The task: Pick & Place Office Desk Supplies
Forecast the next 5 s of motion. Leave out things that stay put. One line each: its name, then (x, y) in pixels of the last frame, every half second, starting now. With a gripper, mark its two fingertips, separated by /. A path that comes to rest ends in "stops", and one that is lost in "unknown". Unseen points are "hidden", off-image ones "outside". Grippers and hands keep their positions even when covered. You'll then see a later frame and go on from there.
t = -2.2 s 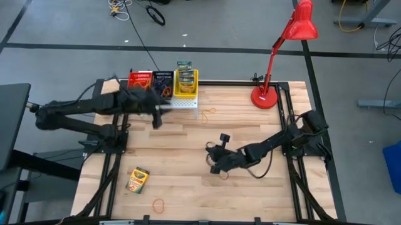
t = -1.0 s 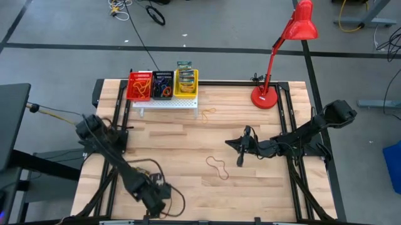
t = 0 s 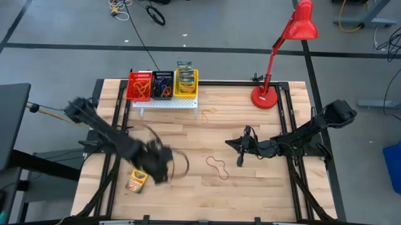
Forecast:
robot's left gripper: (168, 166)/(168, 166) (163, 111)/(163, 111) (143, 78)/(143, 78) (134, 78)/(134, 78) (135, 86)/(137, 87) (134, 82)/(139, 86) (127, 74)/(137, 82) (132, 71)/(141, 79) (131, 70)/(141, 79) (133, 78)/(142, 86) (167, 108)/(169, 111)

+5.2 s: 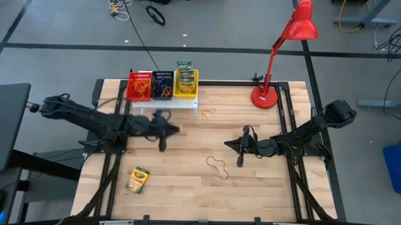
yellow rubber band: (207, 114) (207, 114) (207, 114) (207, 114) (207, 120) (205, 133) (203, 147) (201, 154) (194, 149) (172, 123) hidden
robot's left gripper: (179, 126)/(180, 128) (184, 143)/(184, 143) (190, 153)/(190, 153) (189, 155)/(189, 155) (189, 155)/(189, 156) (189, 157)/(189, 157) (194, 150)/(195, 156) (200, 147)/(201, 155) (199, 149)/(199, 149) (176, 117)/(176, 117) (141, 74)/(141, 74)
robot's right gripper: (224, 143)/(224, 143) (221, 134)/(222, 133) (222, 114)/(226, 110) (213, 111)/(218, 104) (211, 112)/(215, 107) (212, 119)/(212, 119) (205, 141)/(206, 141) (202, 152)/(202, 152) (202, 158)/(203, 156) (209, 154)/(210, 151) (211, 154)/(211, 154)

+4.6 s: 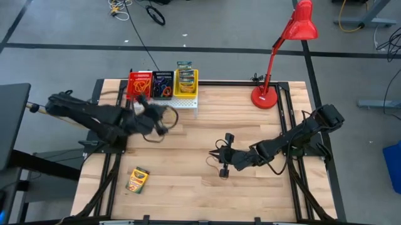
yellow rubber band: (167, 116) hidden hidden hidden (142, 80) stops
large red rubber band: (217, 167) (217, 167) (217, 167) (217, 167) (217, 167) (217, 167) (217, 167) (217, 167) (217, 167) (212, 162) (207, 157)
robot's left gripper: (169, 107)/(170, 107) (137, 72)/(138, 72) (133, 72)/(136, 75) (131, 79)/(137, 83) (130, 68)/(139, 73) (151, 79)/(152, 81) (175, 113)/(175, 113) (181, 135)/(181, 136) (185, 140)/(185, 140) (185, 139)/(185, 139) (187, 144)/(187, 145)
robot's right gripper: (209, 153)/(210, 152) (211, 154)/(211, 153) (211, 154)/(211, 153) (210, 155)/(210, 154) (210, 155)/(210, 155) (210, 156)/(210, 156) (207, 155)/(207, 155) (219, 166)/(220, 162) (221, 162)/(223, 157) (220, 159)/(220, 159) (210, 151)/(210, 151)

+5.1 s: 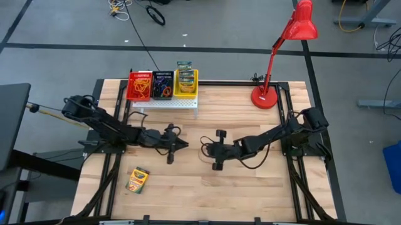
large red rubber band: (206, 156) (203, 155) (204, 154) (180, 129) (149, 97) (139, 88) (139, 88) (140, 89) (140, 89) hidden hidden
robot's left gripper: (188, 144)/(188, 146) (195, 141)/(196, 147) (199, 147)/(199, 148) (184, 126)/(184, 126) (152, 86)/(152, 86) (132, 73)/(133, 74) (131, 80)/(137, 85) (127, 71)/(135, 79) (133, 76)/(141, 85) (154, 112)/(155, 115) (163, 154)/(163, 155)
robot's right gripper: (207, 149)/(207, 148) (202, 146)/(202, 146) (200, 148)/(200, 148) (202, 142)/(204, 137) (204, 140)/(204, 140) (204, 140)/(204, 140) (203, 142)/(203, 142) (203, 142)/(203, 142) (204, 143)/(204, 142) (203, 145)/(203, 145) (200, 147)/(200, 146)

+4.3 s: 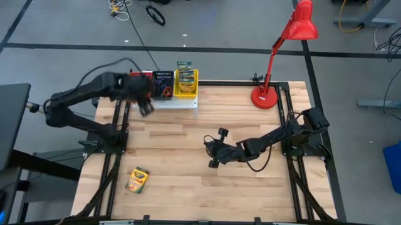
yellow crayon box: (137, 180) (137, 180) (137, 180) (137, 180) (137, 180) (137, 180) (137, 180) (137, 180) (144, 176) (152, 171) (160, 166)
robot's left gripper: (145, 92)/(149, 98) (161, 142)/(161, 143) (163, 158)/(163, 158) (172, 160)/(172, 161) (184, 160)/(184, 160) (186, 156)/(186, 156) (156, 160)/(156, 164) (145, 161)/(144, 170) (142, 171)/(141, 176) (150, 172)/(150, 173) (157, 159)/(157, 159)
robot's right gripper: (204, 143)/(204, 143) (201, 147)/(201, 146) (199, 147)/(199, 147) (196, 154)/(196, 154) (197, 159)/(197, 158) stops

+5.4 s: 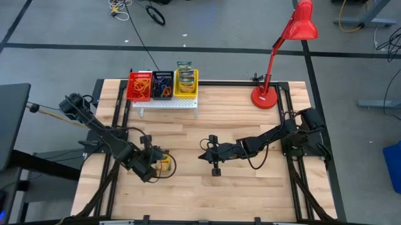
yellow crayon box: (163, 161) (164, 152) (165, 147) (165, 142) (167, 144) (168, 145) (168, 148) (169, 152) stops
robot's left gripper: (160, 155)/(160, 155) (161, 149)/(161, 150) (163, 140)/(163, 140) (162, 147)/(162, 147) (161, 144)/(162, 146) (163, 140)/(165, 146) (171, 151)/(171, 158) (169, 143)/(169, 150) (170, 143)/(170, 150) (171, 148)/(170, 150) (169, 144)/(169, 144)

